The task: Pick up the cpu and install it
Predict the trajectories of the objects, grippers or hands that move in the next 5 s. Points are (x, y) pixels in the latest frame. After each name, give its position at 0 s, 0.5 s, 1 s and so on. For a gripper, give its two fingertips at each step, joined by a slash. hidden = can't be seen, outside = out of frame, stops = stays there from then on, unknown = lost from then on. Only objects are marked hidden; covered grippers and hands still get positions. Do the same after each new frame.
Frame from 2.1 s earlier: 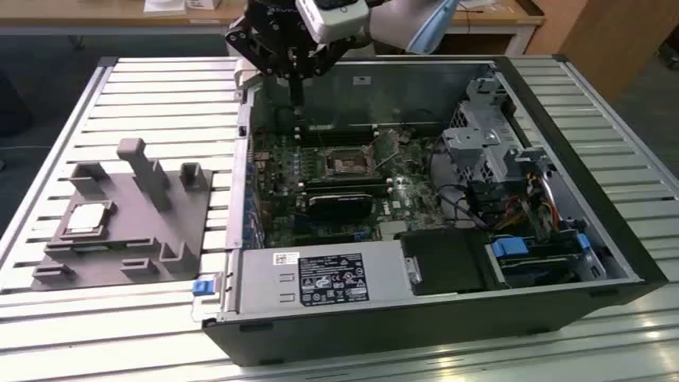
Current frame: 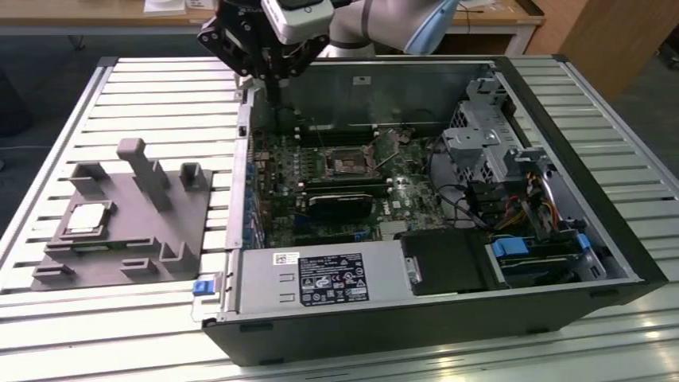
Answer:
gripper: (278, 115)/(278, 115) (275, 115)/(274, 115) (272, 116)/(272, 116) (270, 116)/(269, 116) (267, 116)/(267, 116) (264, 116)/(264, 116) (261, 116)/(261, 116) (258, 116)/(257, 116) (254, 116)/(253, 116) (251, 117)/(250, 117) (248, 117)/(247, 117)

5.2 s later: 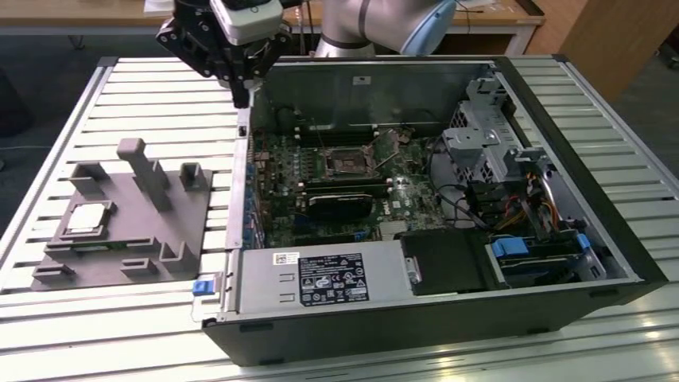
gripper: (247, 117)/(246, 117) (244, 117)/(243, 117) (239, 117)/(238, 117) (234, 117)/(233, 117) (229, 117)/(229, 117) (225, 118)/(224, 118) (221, 118)/(220, 118) (217, 118)/(216, 118) (213, 118)/(212, 118) (209, 118)/(208, 118) (205, 119)/(204, 119)

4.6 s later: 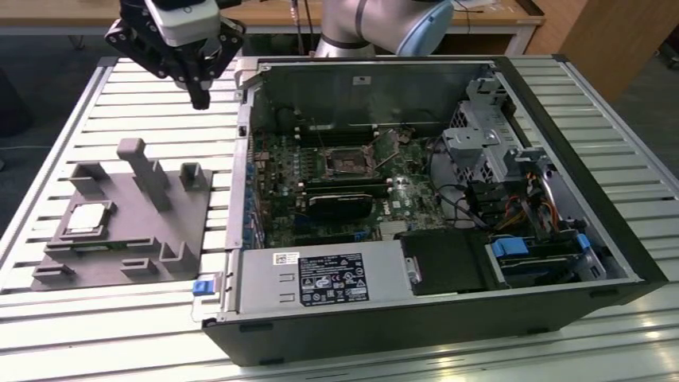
gripper: (208, 118)/(208, 118) (204, 119)/(203, 119) (199, 119)/(199, 119) (196, 119)/(196, 119) (192, 119)/(192, 119) (187, 119)/(187, 119) (182, 120)/(181, 120) (175, 120)/(175, 120) (169, 120)/(169, 120) (161, 121)/(161, 121) (150, 122)/(149, 122)

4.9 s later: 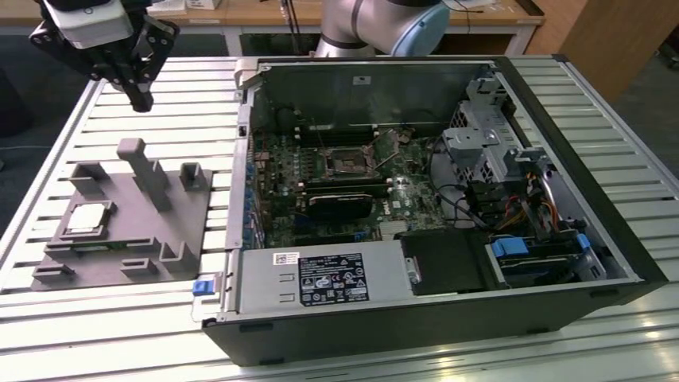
gripper: (153, 121)/(152, 121) (139, 122)/(138, 122) (126, 123)/(125, 123) (114, 125)/(113, 125) (99, 126)/(99, 126) (86, 128)/(85, 128) (72, 130)/(72, 130) (54, 132)/(54, 132) (36, 133)/(36, 133) (21, 134)/(20, 134) (11, 135)/(10, 135)

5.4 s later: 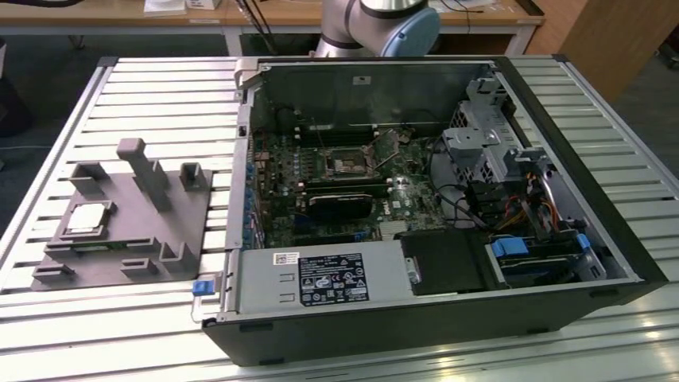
gripper: (6, 136)/(5, 136) (5, 137)/(4, 137) (6, 138)/(5, 138) (8, 140)/(7, 140) (11, 145)/(11, 145) (16, 151)/(14, 151) (29, 157)/(11, 157) (42, 161)/(4, 162) (51, 163)/outside (55, 165)/outside (59, 169)/(1, 172)

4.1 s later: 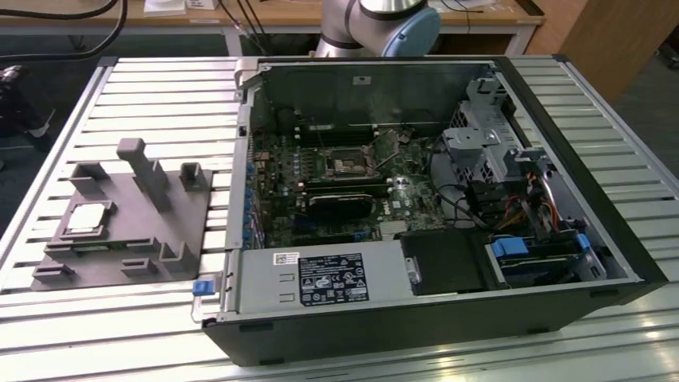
gripper: (51, 163)/outside (56, 166)/outside (59, 170)/(2, 172) (62, 173)/(6, 176) (65, 176)/(9, 178) (66, 178)/(11, 180) (68, 180)/(13, 183) (72, 183)/(18, 186) (75, 186)/(21, 189) (77, 189)/(24, 192) (79, 192)/(26, 195)

